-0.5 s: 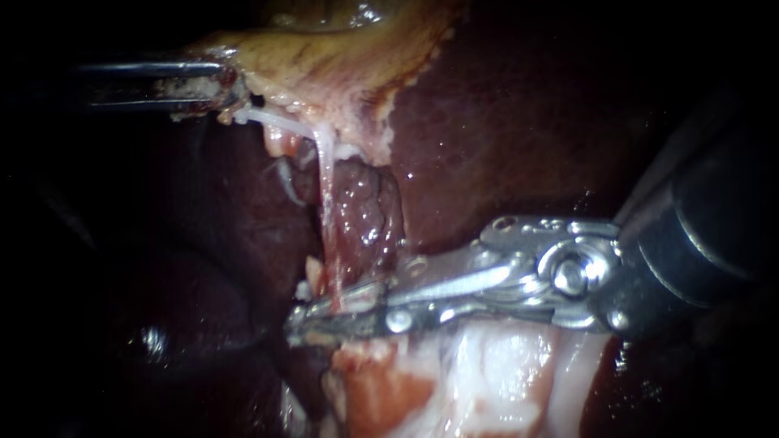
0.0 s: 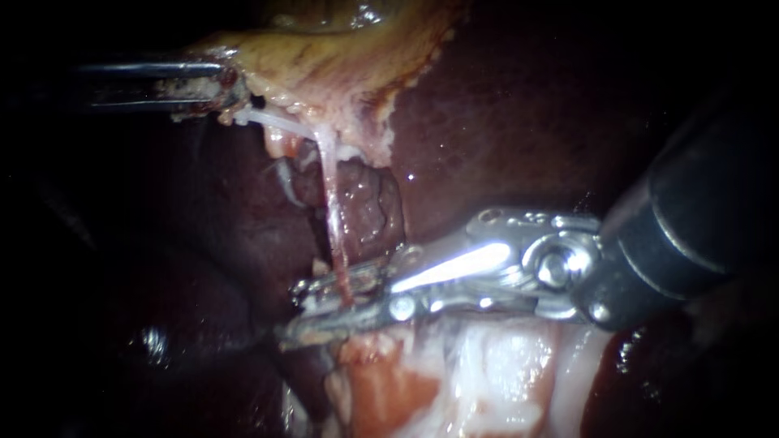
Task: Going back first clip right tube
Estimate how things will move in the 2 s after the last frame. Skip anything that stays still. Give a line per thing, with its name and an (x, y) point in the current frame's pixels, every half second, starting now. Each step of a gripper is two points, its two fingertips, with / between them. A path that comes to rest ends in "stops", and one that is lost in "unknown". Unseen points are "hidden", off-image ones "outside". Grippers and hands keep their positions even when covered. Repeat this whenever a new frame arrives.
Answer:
white surgical clip: hidden (344, 301) (357, 293) (360, 296) (365, 301)
yellow-green gallbladder: (338, 56) (338, 56) (338, 56) (344, 60) (353, 66)
left gripper: (239, 73)/(239, 103) (237, 73)/(237, 103) (236, 73)/(236, 103) (244, 78)/(244, 109) (257, 86)/(257, 117)
right gripper: (297, 290)/(280, 339) (304, 276)/(292, 349) (404, 235)/(391, 313) (472, 215)/(462, 297) (476, 214)/(466, 299)

